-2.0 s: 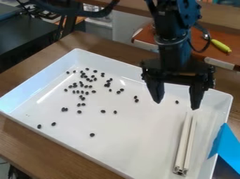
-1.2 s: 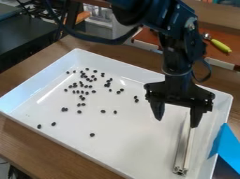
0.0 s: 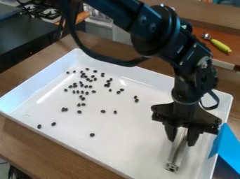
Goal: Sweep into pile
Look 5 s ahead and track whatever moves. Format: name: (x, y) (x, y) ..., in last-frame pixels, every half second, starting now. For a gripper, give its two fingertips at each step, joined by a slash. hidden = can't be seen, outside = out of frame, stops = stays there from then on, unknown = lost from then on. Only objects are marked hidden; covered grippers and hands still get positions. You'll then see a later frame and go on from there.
silver aluminium bar: (181, 142) (168, 138) (129, 128) (103, 117) (85, 106) (79, 93) (74, 81) (140, 95) (203, 120) (208, 125) (194, 119)
black beans: (90, 92) (90, 92) (90, 92) (88, 91) (86, 90) (81, 89) (77, 87) (77, 87) (76, 87) (79, 87) (79, 87)
black robot gripper: (172, 141)/(190, 146) (160, 138)/(177, 143) (120, 127)/(136, 132) (96, 115)/(109, 119) (78, 102)/(91, 106) (72, 89)/(84, 93) (66, 76)/(78, 80) (132, 93)/(147, 95) (195, 122)/(214, 125) (201, 127)/(219, 130) (188, 120)/(205, 123)

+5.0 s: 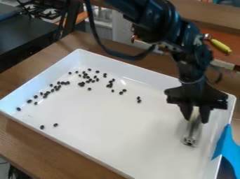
silver aluminium bar: (194, 119) (175, 112) (143, 103) (109, 93) (83, 82) (70, 69) (97, 96) (99, 121) (76, 115) (54, 103) (43, 91)
black beans: (79, 87) (77, 87) (73, 85) (69, 84) (64, 83) (61, 83) (60, 83) stops
black robot gripper: (188, 120)/(205, 123) (168, 112)/(183, 114) (136, 101)/(150, 104) (101, 91)/(114, 94) (76, 79)/(88, 82) (64, 65)/(76, 68) (90, 95)/(103, 97) (91, 118)/(103, 122) (68, 112)/(79, 116) (48, 100)/(58, 105) (36, 89)/(47, 93)

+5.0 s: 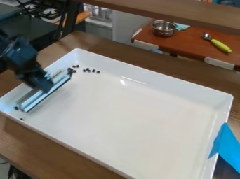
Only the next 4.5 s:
silver aluminium bar: (43, 91) (94, 73) (107, 77) (121, 82) (110, 81) (93, 79) (76, 77) (69, 75) (88, 65) (134, 80)
black beans: (59, 82) (60, 81) (65, 77) (71, 73) (71, 73) (69, 74) (67, 75) (63, 78) stops
white rectangular tray: (127, 113) (127, 113) (130, 110) (132, 107) (133, 106) (134, 106) (135, 105) (134, 106) stops
black robot gripper: (36, 89)/(47, 93) (85, 72)/(98, 74) (99, 76)/(111, 78) (112, 81)/(125, 83) (101, 81)/(115, 82) (85, 80)/(99, 80) (68, 79)/(83, 77) (62, 78)/(76, 75) (81, 68)/(94, 66) (126, 83)/(140, 81)

